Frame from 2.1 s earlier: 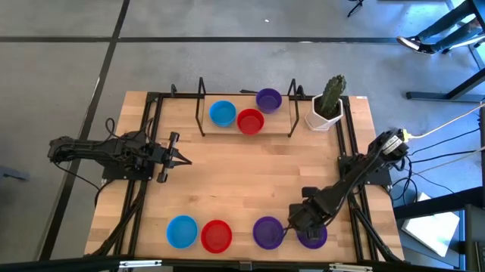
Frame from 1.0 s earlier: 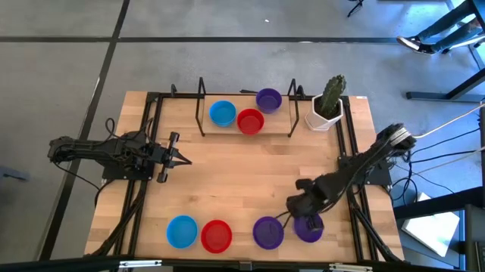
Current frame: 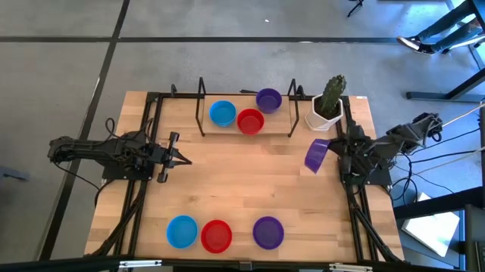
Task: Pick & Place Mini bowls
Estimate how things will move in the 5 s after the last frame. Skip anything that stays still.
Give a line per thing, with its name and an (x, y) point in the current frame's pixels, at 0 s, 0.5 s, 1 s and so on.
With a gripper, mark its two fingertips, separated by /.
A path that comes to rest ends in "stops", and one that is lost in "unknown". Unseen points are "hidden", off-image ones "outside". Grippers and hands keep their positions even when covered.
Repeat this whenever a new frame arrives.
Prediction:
purple mini bowl: (317, 156) (319, 158) (320, 149) (305, 116) (288, 100) (272, 89) (269, 93) (269, 99) stops
robot's right gripper: (318, 144)/(318, 144) (319, 147)/(319, 147) (319, 138)/(319, 138) (315, 104)/(315, 104) (284, 65)/(284, 65) (277, 72)/(277, 71) (277, 82)/(277, 82) (276, 88)/(276, 88) (274, 89)/(278, 84) (260, 77)/(263, 70) (268, 81)/(268, 80)

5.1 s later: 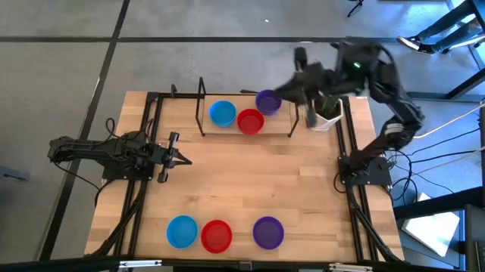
robot's left gripper: (192, 163)/(192, 163) (192, 163)/(192, 163) (192, 163)/(192, 163) (193, 159)/(193, 159) (192, 158)/(192, 158) (191, 159)/(191, 160) (197, 162)/(197, 162) (199, 175)/(198, 176) (189, 204)/(186, 213) (190, 211)/(186, 225) (190, 211)/(185, 225)
robot's right gripper: (278, 89)/(278, 88) (298, 128)/(298, 128) (308, 141)/(308, 141) (308, 152)/(308, 152) (306, 157)/(306, 157) stops

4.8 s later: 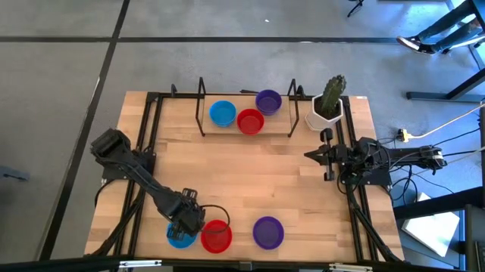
blue mini bowl: (182, 231) (181, 231) (185, 218) (190, 205) (194, 192) (196, 174) (204, 139) (218, 110) (220, 112) (222, 115) (222, 117)
robot's left gripper: (190, 211)/(185, 225) (187, 216)/(184, 223) (172, 211)/(172, 211) (185, 171)/(185, 171) (194, 178)/(194, 178) (193, 168)/(193, 168) (194, 122)/(194, 122) (216, 93)/(216, 93) (217, 104)/(217, 104) (219, 104)/(219, 105) (219, 101)/(220, 107)

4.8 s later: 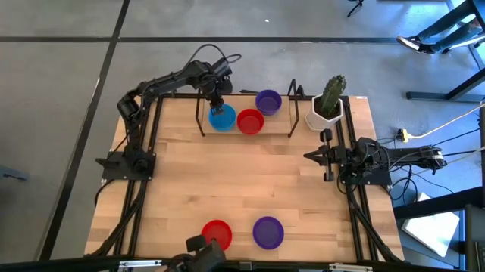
robot's left gripper: (219, 103)/(220, 107) (210, 92)/(212, 101) (183, 112)/(183, 112) (181, 138)/(181, 138) (188, 149)/(188, 149) (195, 153)/(195, 153) stops
robot's right gripper: (304, 156)/(304, 156) (304, 156)/(304, 156) (303, 156)/(303, 156) (303, 156)/(303, 156) (303, 156)/(303, 156) (303, 156)/(303, 156) (303, 156)/(303, 156) (309, 167)/(308, 166) (281, 190)/(280, 188) (271, 222)/(267, 212) (267, 226)/(264, 217)

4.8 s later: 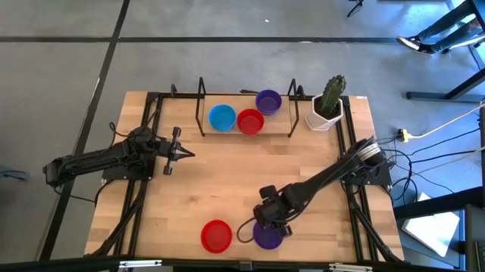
purple mini bowl: (268, 233) (272, 230) (274, 219) (274, 196) (291, 173) (304, 167) (301, 157) (277, 117) (264, 94) (265, 94) (268, 97)
robot's right gripper: (268, 225)/(265, 215) (266, 223)/(263, 215) (262, 215)/(262, 214) (263, 189)/(263, 189) (290, 157)/(290, 157) (301, 153)/(301, 153) (303, 147)/(303, 147) (270, 103)/(270, 103) (272, 78)/(272, 78) (272, 83)/(272, 83) (275, 86)/(275, 86)

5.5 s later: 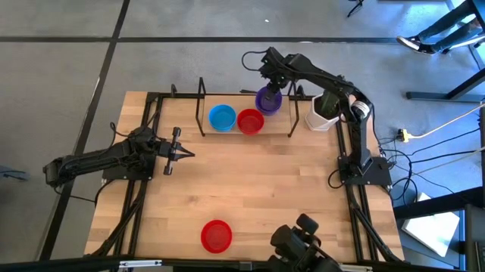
robot's left gripper: (195, 155)/(195, 156) (195, 155)/(195, 156) (195, 155)/(195, 156) (195, 155)/(195, 156) (195, 155)/(195, 156) (195, 155)/(195, 156) (195, 156)/(195, 156) (195, 155)/(195, 156) (198, 149)/(198, 149) (213, 174)/(213, 175) (214, 214)/(211, 220)
robot's right gripper: (272, 86)/(276, 82) (281, 82)/(284, 79) (279, 87)/(279, 87) (274, 85)/(274, 85) (276, 99)/(276, 99) (301, 142)/(301, 142) (305, 152)/(305, 151) (306, 154)/(306, 154) (305, 154)/(305, 154) (305, 155)/(305, 155) (305, 159)/(305, 159)

